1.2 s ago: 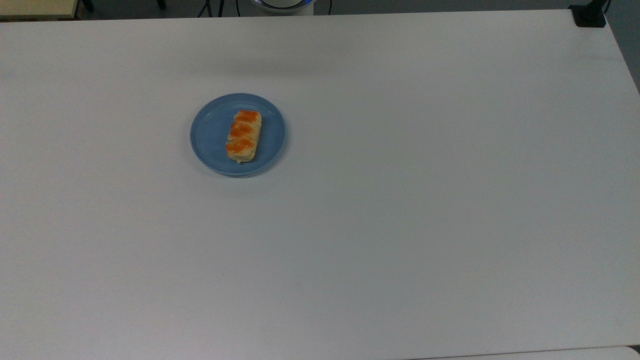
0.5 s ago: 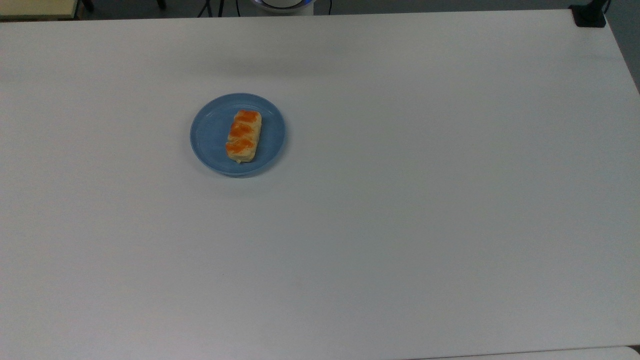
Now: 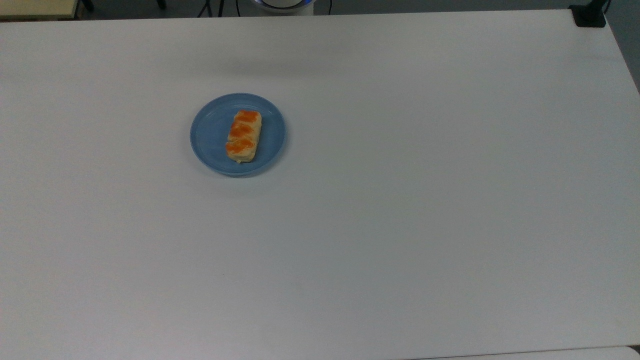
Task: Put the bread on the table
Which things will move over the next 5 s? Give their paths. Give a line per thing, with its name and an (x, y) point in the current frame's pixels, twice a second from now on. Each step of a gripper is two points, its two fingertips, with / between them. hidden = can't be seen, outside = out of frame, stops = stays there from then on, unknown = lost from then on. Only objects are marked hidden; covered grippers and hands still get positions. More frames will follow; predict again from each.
toy bread loaf with orange crust: (244, 136) (244, 136) (244, 136) (244, 136) (244, 136) (244, 136) (238, 141) (214, 156) (214, 206) (217, 220) (218, 221)
gripper: outside outside (152, 27)/(206, 26) (187, 73)/(235, 74) (209, 114)/(253, 116) (219, 132)/(261, 136) (238, 138)/(249, 139) (208, 151)/(217, 152) (203, 210)/(213, 211) (204, 218)/(234, 219) (178, 179)/(228, 183)

